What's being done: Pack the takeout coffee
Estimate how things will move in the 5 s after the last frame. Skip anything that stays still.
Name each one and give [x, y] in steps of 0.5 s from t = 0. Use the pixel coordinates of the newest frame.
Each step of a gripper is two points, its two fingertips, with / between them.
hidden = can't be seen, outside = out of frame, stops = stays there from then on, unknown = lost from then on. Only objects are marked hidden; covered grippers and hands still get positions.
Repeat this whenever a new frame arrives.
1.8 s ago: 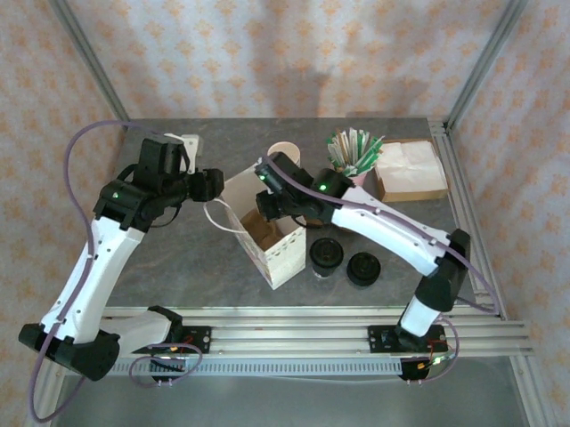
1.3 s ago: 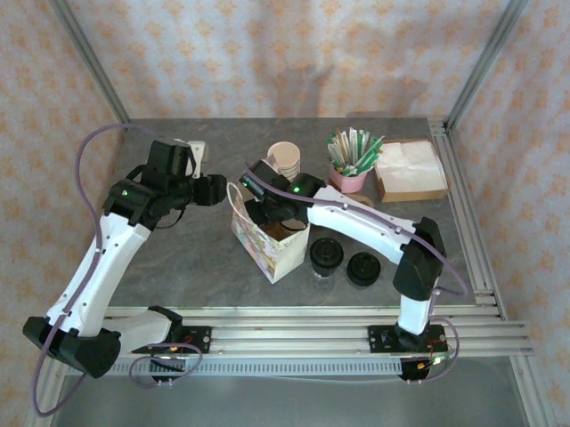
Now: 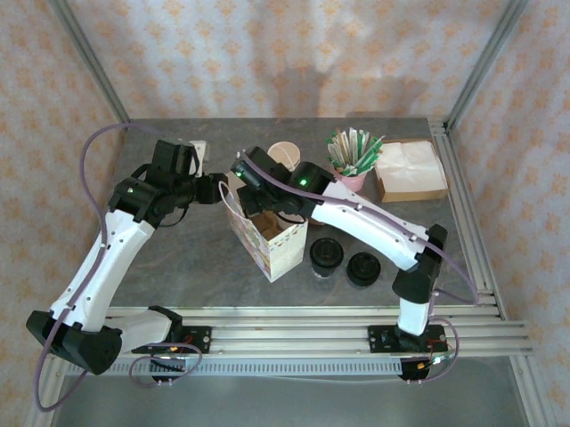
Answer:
robot's right gripper: [251, 196]/[251, 196] [254, 205]/[254, 205] [252, 207]/[255, 205] [255, 198]/[255, 198] [255, 206]/[255, 206] [257, 217]/[257, 217] [258, 224]/[258, 224] [262, 235]/[262, 235] [261, 235]/[261, 235] [259, 221]/[259, 221] [259, 224]/[259, 224]

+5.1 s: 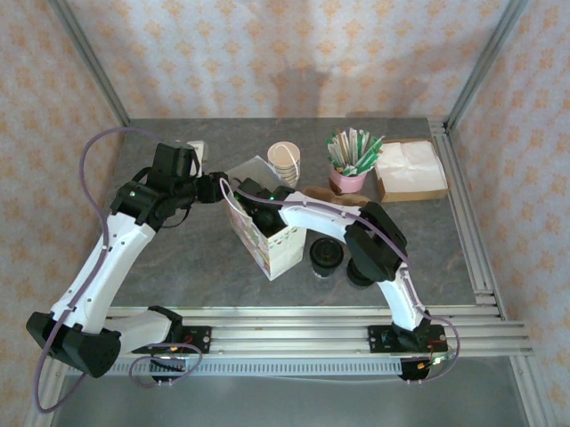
brown pulp cup carrier: hidden hidden [271, 230] [269, 229] [267, 227] [265, 226] [265, 226] [263, 226] [261, 227] [258, 229] [257, 230]
robot's left gripper: [203, 183]/[224, 182] [203, 183]/[224, 182] [203, 183]/[224, 182] [202, 182]/[224, 181] [205, 179]/[227, 176] [210, 168]/[232, 165] [207, 155]/[230, 153] [192, 165]/[218, 163] [179, 192]/[207, 187] [171, 205]/[199, 199] [174, 190]/[204, 183]
robot's right gripper: [259, 226]/[259, 226] [264, 233]/[264, 233] [258, 224]/[260, 223] [250, 198]/[258, 196] [252, 166]/[265, 164] [311, 169]/[331, 165] [338, 199]/[360, 196] [345, 221]/[367, 221] [338, 235]/[361, 235] [326, 249]/[349, 247] [320, 252]/[348, 249]

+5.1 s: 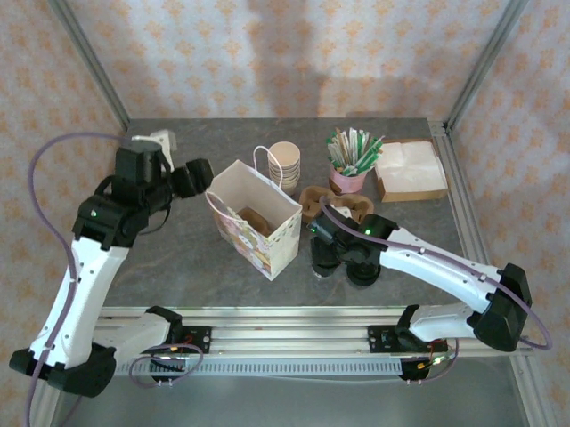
black lidded coffee cup: [326, 257] [326, 257] [326, 257] [326, 257] [326, 257] [326, 257] [326, 257] [326, 257] [327, 248] [332, 230] [326, 204]
robot's left gripper: [179, 174]/[206, 168] [213, 169]/[231, 176] [219, 179]/[235, 188] [219, 180]/[234, 188] [219, 180]/[234, 189] [219, 180]/[234, 189] [219, 180]/[234, 189] [219, 180]/[234, 189] [212, 164]/[235, 175] [166, 140]/[192, 139] [158, 150]/[177, 138]
robot's right gripper: [319, 251]/[348, 249] [314, 251]/[348, 248] [314, 251]/[342, 249] [314, 250]/[339, 248] [314, 250]/[339, 248] [313, 251]/[340, 250] [314, 251]/[339, 250] [315, 250]/[338, 250] [320, 245]/[341, 244] [327, 227]/[350, 225] [336, 200]/[360, 196]

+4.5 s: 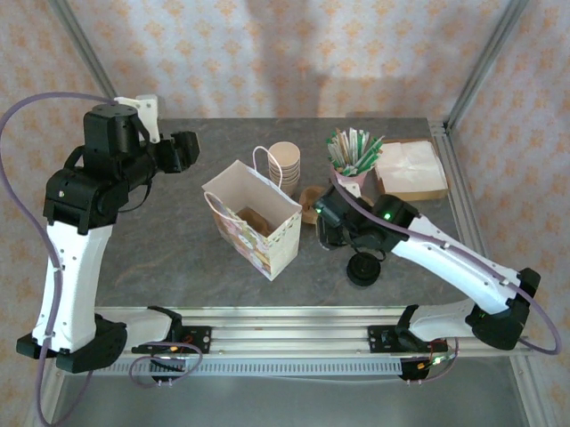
black lidded coffee cup: [332, 230] [326, 204] [320, 179] [291, 178] [272, 188] [265, 200] [268, 212] [273, 220] [276, 221] [278, 224] [280, 227]
robot's left gripper: [166, 140]/[192, 139] [159, 151]/[177, 138] [175, 174]/[189, 162] [199, 199]/[214, 191] [209, 217]/[223, 210] [214, 221]/[228, 214] [217, 221]/[230, 214] [217, 220]/[231, 213] [217, 220]/[231, 213] [217, 209]/[232, 202] [216, 204]/[232, 196]
robot's right gripper: [327, 226]/[350, 224] [336, 199]/[360, 196] [321, 177]/[346, 170] [286, 179]/[309, 169] [262, 187]/[284, 175] [256, 200]/[276, 187] [258, 207]/[277, 194] [261, 218]/[277, 204] [264, 216]/[281, 202] [268, 225]/[283, 210] [271, 232]/[285, 216]

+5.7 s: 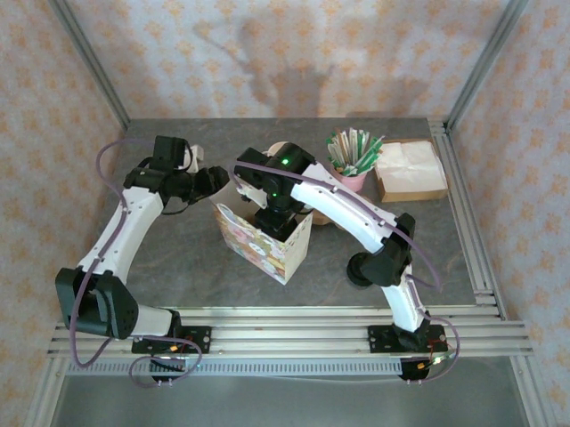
floral paper bag: [263, 226] [261, 227] [263, 226] [264, 227] [265, 228] [268, 229] [267, 229] [268, 229] [270, 230] [272, 231] [276, 233]
brown pulp cup carrier: [265, 235] [264, 235] [265, 235] [265, 236] [266, 237] [268, 237] [268, 237] [269, 237] [270, 237] [272, 238] [275, 240]
black lidded coffee cup: [281, 229] [279, 232] [281, 230] [282, 232] [284, 235] [286, 237] [286, 237] [286, 239] stops
robot's left gripper: [210, 191]/[228, 183] [207, 184]/[225, 176] [209, 185]/[227, 177] [209, 185]/[228, 177] [211, 186]/[229, 177] [210, 179]/[231, 173] [214, 185]/[233, 182] [213, 194]/[232, 191] stops
robot's right gripper: [272, 234]/[285, 218] [271, 235]/[283, 218] [272, 233]/[285, 217] [274, 238]/[287, 222] [275, 243]/[287, 227] [277, 247]/[289, 231] [274, 244]/[287, 228] [276, 246]/[288, 231] stops

